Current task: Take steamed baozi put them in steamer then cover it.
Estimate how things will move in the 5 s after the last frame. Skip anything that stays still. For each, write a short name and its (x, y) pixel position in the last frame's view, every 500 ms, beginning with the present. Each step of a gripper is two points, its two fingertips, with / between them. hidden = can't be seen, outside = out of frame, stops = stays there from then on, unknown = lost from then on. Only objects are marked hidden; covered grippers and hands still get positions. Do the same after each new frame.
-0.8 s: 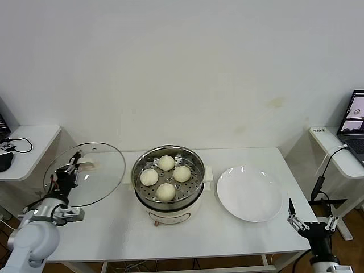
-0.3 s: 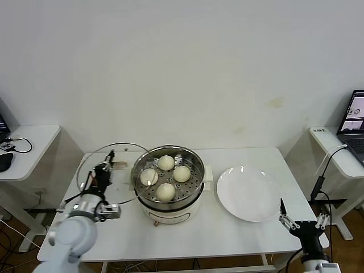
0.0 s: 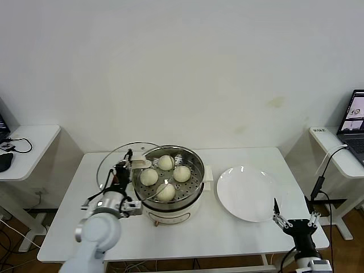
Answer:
glass lid with cream handle: (135, 172) (160, 168) (168, 171) (168, 173) stops
robot's left gripper: (129, 150)/(129, 152) (153, 147)/(154, 148) (164, 148)/(164, 150) (164, 151)/(164, 153) (164, 153)/(165, 155) (165, 152)/(165, 154) (165, 151)/(166, 158) (162, 152)/(167, 168) (137, 165)/(156, 180) (95, 196)/(125, 199) (86, 217)/(115, 217)
robot's right gripper: (305, 197)/(276, 198) (299, 199)/(272, 200) (298, 199)/(271, 201) (298, 200)/(270, 202) (296, 200)/(268, 202) (295, 200)/(267, 202) (294, 200)/(267, 202) (295, 201)/(268, 204) (292, 205)/(266, 208) (282, 218)/(257, 223) (271, 227)/(247, 233)

